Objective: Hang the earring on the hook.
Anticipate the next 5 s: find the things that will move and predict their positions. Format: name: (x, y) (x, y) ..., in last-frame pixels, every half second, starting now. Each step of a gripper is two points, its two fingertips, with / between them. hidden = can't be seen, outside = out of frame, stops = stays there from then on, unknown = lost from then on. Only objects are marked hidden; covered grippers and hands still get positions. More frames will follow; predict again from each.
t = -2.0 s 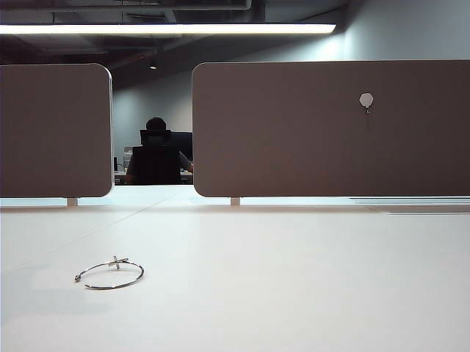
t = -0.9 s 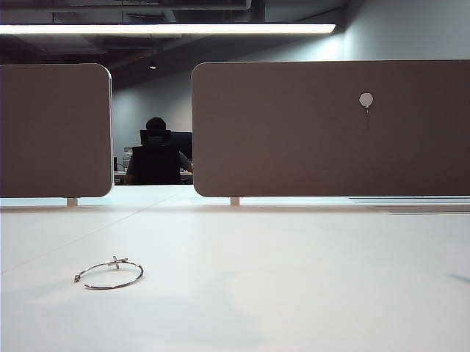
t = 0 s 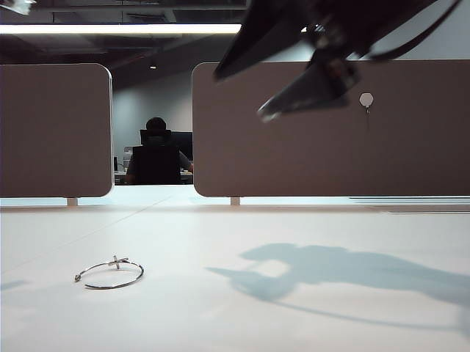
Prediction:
silver hoop earring: (109, 274) (109, 274) (109, 274) (110, 274) (130, 238) (247, 37) (372, 74) (372, 104) (376, 107) (375, 108) (367, 100)
robot's left gripper: outside/(17, 10) outside/(30, 67) outside/(24, 80) outside/(10, 98) outside/(10, 98) (39, 24)/outside (162, 41)/(208, 19) (170, 61)/(216, 41) (170, 63)/(216, 40) (171, 68)/(217, 46) (171, 68)/(216, 46)
robot's right gripper: (210, 70)/(258, 110) (136, 162)/(190, 178) (108, 255)/(168, 235) (90, 280)/(152, 261) (121, 273)/(126, 272) (259, 22)/(262, 21) (383, 61)/(385, 60) (376, 94)/(378, 93) (381, 102)/(382, 101) (383, 106)/(385, 105) (371, 88)/(373, 87)

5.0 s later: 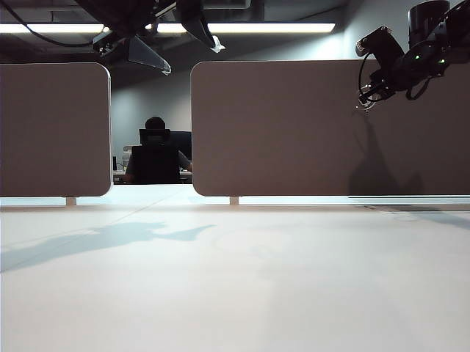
silver hoop earring: (366, 99) (369, 110) (371, 120) (369, 122) (365, 125) stops
robot's left gripper: (170, 68)/(216, 46) (168, 70)/(215, 49) (168, 71)/(214, 49) (167, 75)/(214, 54) (167, 75)/(214, 54) (170, 77)/(203, 64) outside outside outside outside outside
robot's right gripper: (370, 89)/(372, 88) (373, 107)/(375, 106) (376, 113)/(377, 112) (372, 115)/(379, 111) (370, 117)/(381, 110) (386, 105)/(388, 105) (385, 80)/(387, 79) (388, 39)/(390, 39) outside/(394, 0) (415, 88)/(418, 89) (423, 162)/(426, 163)

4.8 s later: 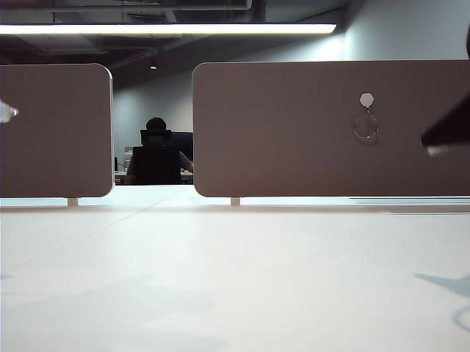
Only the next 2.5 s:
robot's left gripper: outside (1, 147)/(5, 145) outside/(2, 161) outside outside outside
robot's right gripper: (422, 134)/(424, 135) (428, 185)/(431, 186) (426, 188)/(428, 189) (450, 119)/(453, 120) outside outside

